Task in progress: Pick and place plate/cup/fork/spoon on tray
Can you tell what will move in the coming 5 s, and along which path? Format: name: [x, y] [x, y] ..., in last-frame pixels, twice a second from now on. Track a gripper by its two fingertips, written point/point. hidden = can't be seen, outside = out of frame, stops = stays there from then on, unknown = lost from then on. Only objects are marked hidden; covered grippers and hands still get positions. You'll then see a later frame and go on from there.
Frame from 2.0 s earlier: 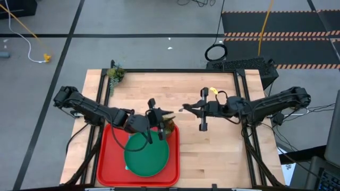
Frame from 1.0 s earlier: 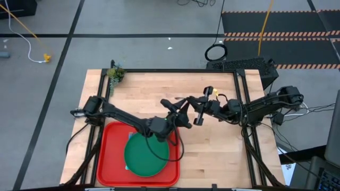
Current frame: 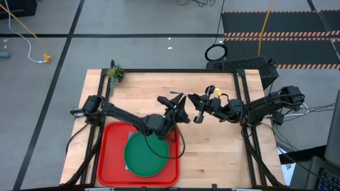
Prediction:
spoon with blue handle: [179, 94] [180, 92] [180, 92] [179, 94] [178, 93] [174, 88] [160, 100] [141, 122] [121, 145] hidden hidden
robot's left gripper: [183, 93]/[185, 96] [184, 90]/[186, 92] [184, 87]/[186, 89] [186, 89]/[186, 90] [182, 93]/[183, 94] [177, 92]/[177, 93] [163, 88]/[164, 88] [147, 112]/[147, 113] [119, 140]/[120, 140] [114, 155]/[115, 155] [118, 154]/[119, 154]
robot's right gripper: [189, 96]/[189, 96] [189, 94]/[189, 94] [189, 94]/[189, 94] [189, 94]/[189, 94] [185, 99]/[186, 96] [193, 100]/[195, 95] [202, 98]/[204, 93] [202, 99]/[203, 94] [202, 103]/[203, 98] [203, 104]/[204, 99] [204, 103]/[205, 97]

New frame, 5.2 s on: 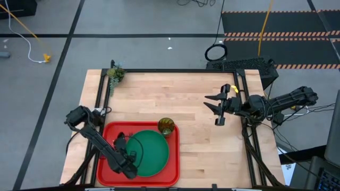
robot's left gripper: [117, 153]/[118, 153] [119, 152]/[120, 152] [118, 152]/[120, 152] [116, 144]/[118, 144] [131, 117]/[131, 117] [139, 103]/[139, 103] [155, 101]/[156, 102] [159, 107]/[159, 107] [151, 105]/[151, 105] [145, 106]/[145, 107] [144, 106]/[144, 107]
robot's right gripper: [204, 103]/[205, 97] [204, 103]/[205, 97] [204, 103]/[205, 97] [204, 103]/[205, 98] [201, 107]/[201, 103] [206, 106]/[206, 106] [207, 109]/[207, 109] [202, 110]/[202, 110] [204, 113]/[204, 113] [208, 113]/[208, 113] [209, 113]/[209, 113]

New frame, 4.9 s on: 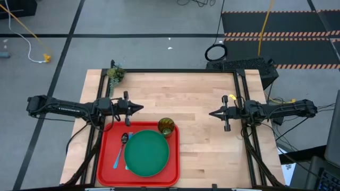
robot's left gripper: [144, 107]/[144, 107] [144, 106]/[144, 107] [143, 106]/[144, 107] [143, 105]/[143, 106] [143, 106]/[143, 107] [143, 106]/[143, 106] [143, 105]/[143, 106] [143, 106]/[143, 107] [143, 109]/[143, 110] [140, 111]/[140, 111] [136, 110]/[136, 110]

